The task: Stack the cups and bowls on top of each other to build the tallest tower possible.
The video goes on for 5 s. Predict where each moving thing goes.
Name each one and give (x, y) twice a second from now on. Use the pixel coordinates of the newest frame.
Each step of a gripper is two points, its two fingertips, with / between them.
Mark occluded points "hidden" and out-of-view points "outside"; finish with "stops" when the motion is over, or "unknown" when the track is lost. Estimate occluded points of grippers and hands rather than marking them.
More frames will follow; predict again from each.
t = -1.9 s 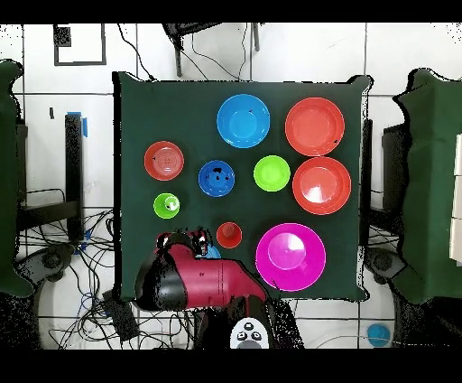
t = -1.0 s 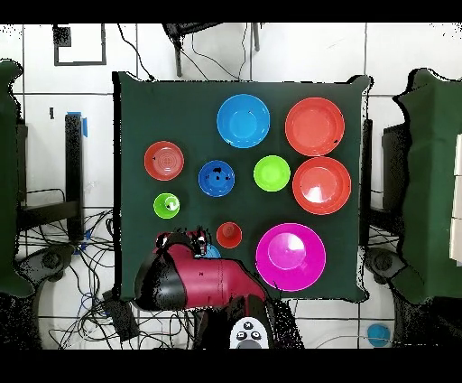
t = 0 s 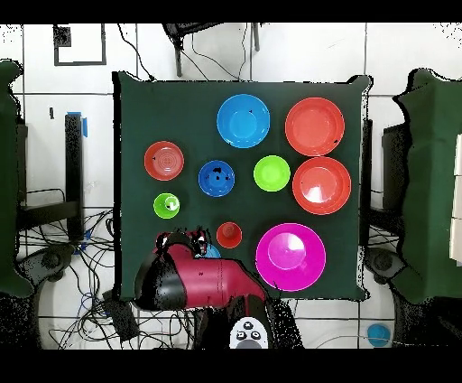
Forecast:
gripper: (182, 228)/(198, 227) (182, 228)/(198, 227) (182, 228)/(197, 227) (181, 226)/(197, 226) (180, 226)/(195, 226) (183, 228)/(199, 227) (221, 230)/(237, 230) (251, 240)/(265, 240) (246, 238)/(260, 237) (225, 240)/(239, 237) (213, 242)/(226, 237)

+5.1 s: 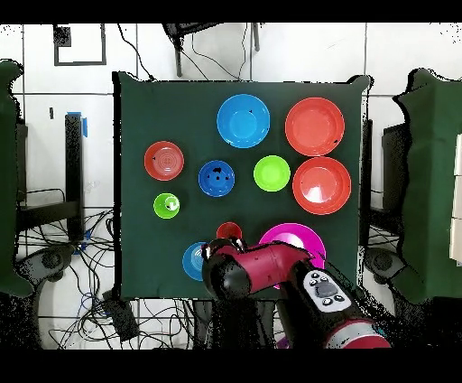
gripper: (214, 241)/(227, 237) (237, 234)/(250, 232) (247, 229)/(260, 227) (246, 227)/(260, 225) (248, 223)/(262, 221) (261, 215)/(276, 214) (266, 209)/(281, 208) (263, 208)/(278, 206) (257, 211)/(272, 209) (250, 216)/(265, 213) (247, 217)/(261, 213)

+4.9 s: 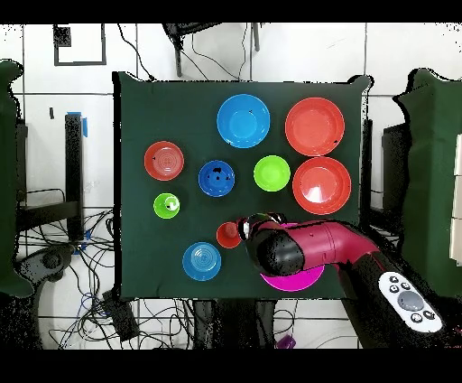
gripper: (247, 217)/(261, 214) (247, 215)/(261, 212) (248, 214)/(262, 211) (248, 214)/(262, 211) (253, 214)/(267, 211) (280, 218)/(295, 217) (298, 221)/(313, 220) (294, 218)/(309, 217) (284, 223)/(298, 221) (269, 228)/(282, 224) (258, 225)/(271, 221)

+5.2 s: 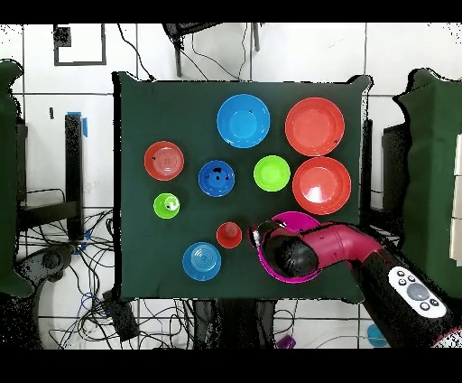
large magenta bowl: (292, 246) (302, 251) (302, 251) (302, 251) (302, 251) (302, 251) (302, 251) (302, 251) (295, 249) (281, 242) (281, 242)
gripper: (253, 225)/(265, 221) (244, 229)/(257, 225) (245, 230)/(257, 226) (252, 227)/(264, 223) (271, 225)/(284, 222) (278, 222)/(292, 219) (276, 228)/(290, 224) (276, 237)/(290, 233) (274, 239)/(287, 236) (269, 235)/(282, 233) (269, 235)/(282, 232)

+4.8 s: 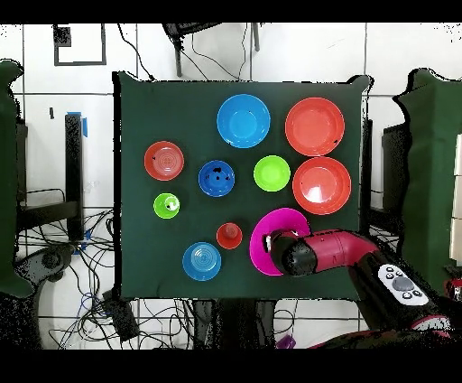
large magenta bowl: (281, 242) (281, 243) (289, 251) (295, 256) stops
gripper: (269, 235)/(282, 232) (270, 235)/(282, 233) (277, 239)/(291, 238) (282, 237)/(297, 236) (278, 233)/(294, 232) (259, 238)/(274, 236) (244, 240)/(259, 237) (244, 246)/(259, 243) (250, 250)/(264, 246) (251, 255)/(265, 251) (247, 255)/(261, 251)

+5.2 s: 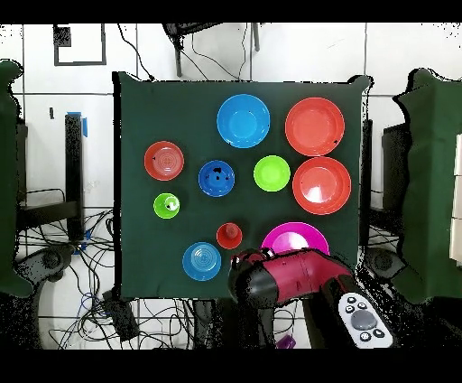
large magenta bowl: (295, 256) (295, 256) (295, 256) (295, 256) (295, 256) (295, 256) (295, 256) (291, 263) (287, 262) (288, 262) (294, 261)
gripper: (248, 254)/(261, 250) (251, 255)/(265, 252) (258, 257)/(271, 254) (260, 256)/(274, 253) (257, 257)/(270, 254) (256, 261)/(269, 258) (253, 262)/(266, 260) (250, 257)/(262, 254) (249, 257)/(261, 254) (255, 255)/(261, 254) (260, 255)/(264, 254)

